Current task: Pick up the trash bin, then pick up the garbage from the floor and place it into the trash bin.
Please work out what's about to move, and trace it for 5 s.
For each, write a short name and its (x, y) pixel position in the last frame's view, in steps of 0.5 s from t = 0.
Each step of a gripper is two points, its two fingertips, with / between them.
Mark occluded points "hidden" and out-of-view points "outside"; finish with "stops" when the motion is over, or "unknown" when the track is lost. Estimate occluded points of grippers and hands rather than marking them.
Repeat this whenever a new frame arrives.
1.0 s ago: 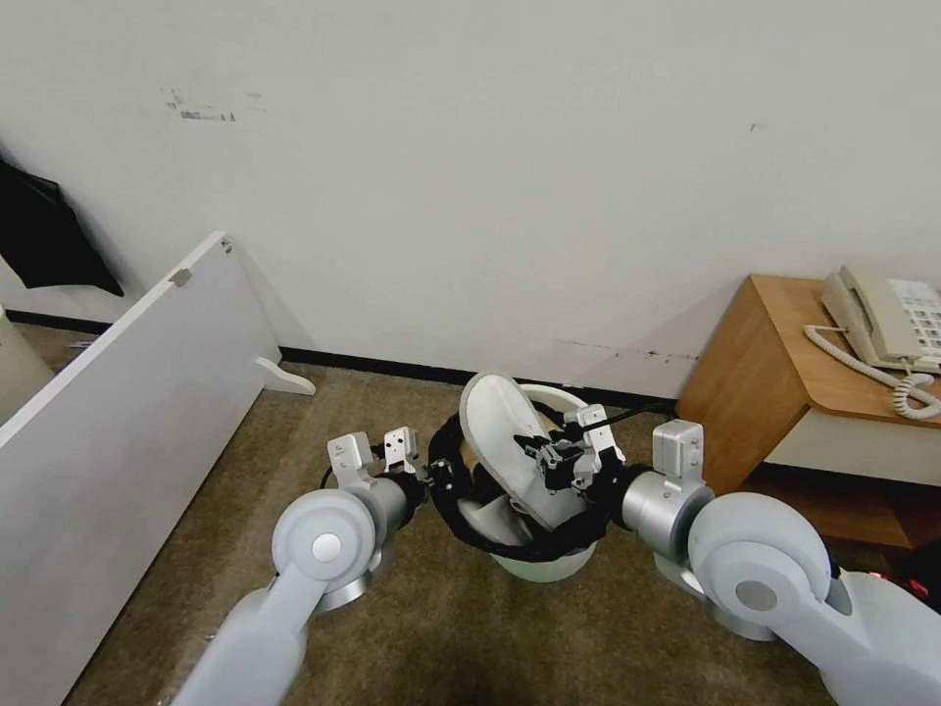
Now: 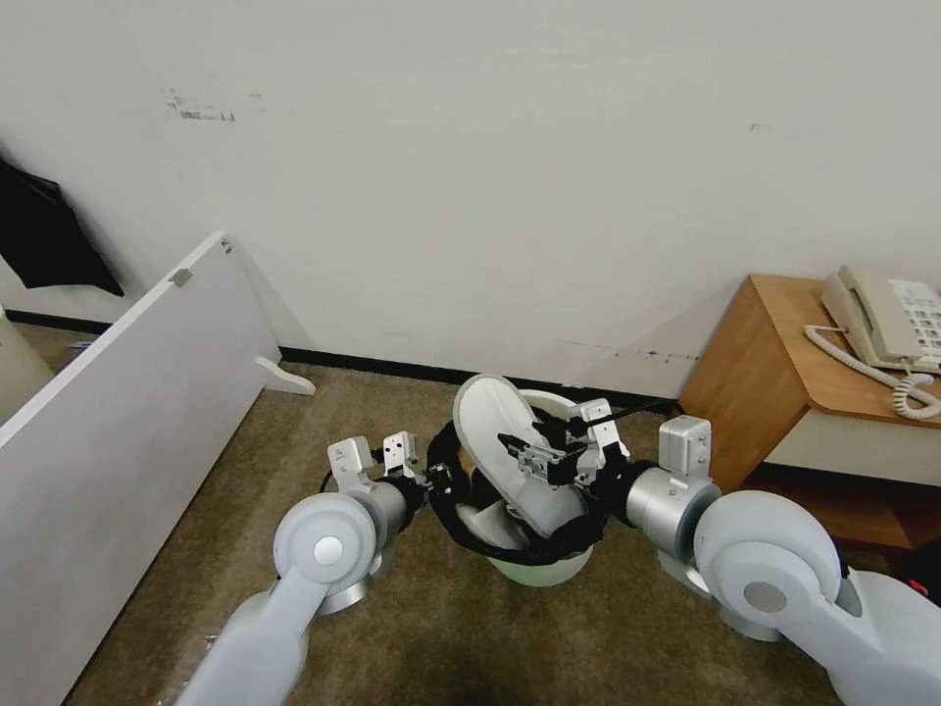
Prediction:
trash bin with black liner: (519, 487) (517, 487) (514, 488) (510, 495) (506, 507) (504, 511) (501, 510) (497, 516) stops
white slipper: (515, 455) (512, 455) (509, 456) (505, 466) (500, 482) (499, 488) (496, 488) (493, 495) (490, 507) stops
robot's left gripper: (452, 469)/(453, 469) (450, 467)/(451, 467) (444, 468)/(445, 468) (439, 479)/(440, 479) (435, 490)/(436, 490) (431, 481)/(432, 481) (429, 477)/(430, 477) (423, 483)/(425, 483) (421, 488)/(422, 488) (418, 482)/(419, 482) (427, 468)/(428, 468)
robot's right gripper: (539, 426)/(504, 437) (555, 425)/(496, 442) (572, 398)/(511, 416) (611, 364)/(545, 381) (666, 387)/(596, 403) (676, 431)/(606, 456) (683, 458)/(611, 490) (703, 472)/(624, 499) (736, 470)/(647, 499) (791, 467)/(688, 487) (824, 461)/(715, 479)

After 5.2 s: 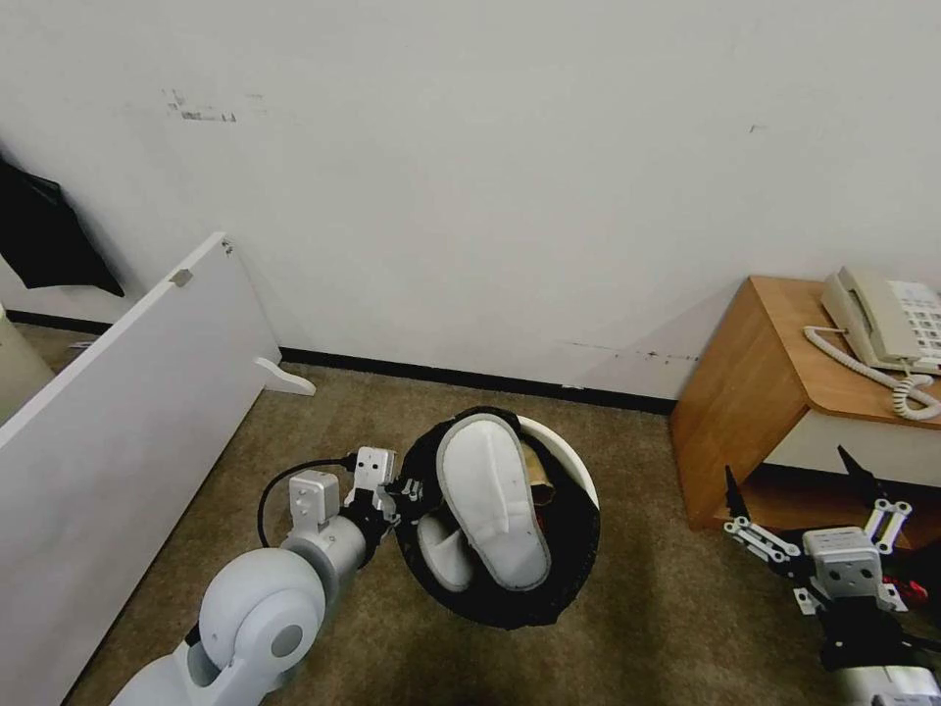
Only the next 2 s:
robot's right gripper: (841, 457)/(728, 474) (855, 452)/(738, 467) (858, 449)/(740, 463) (864, 454)/(747, 465) (861, 458)/(746, 467)

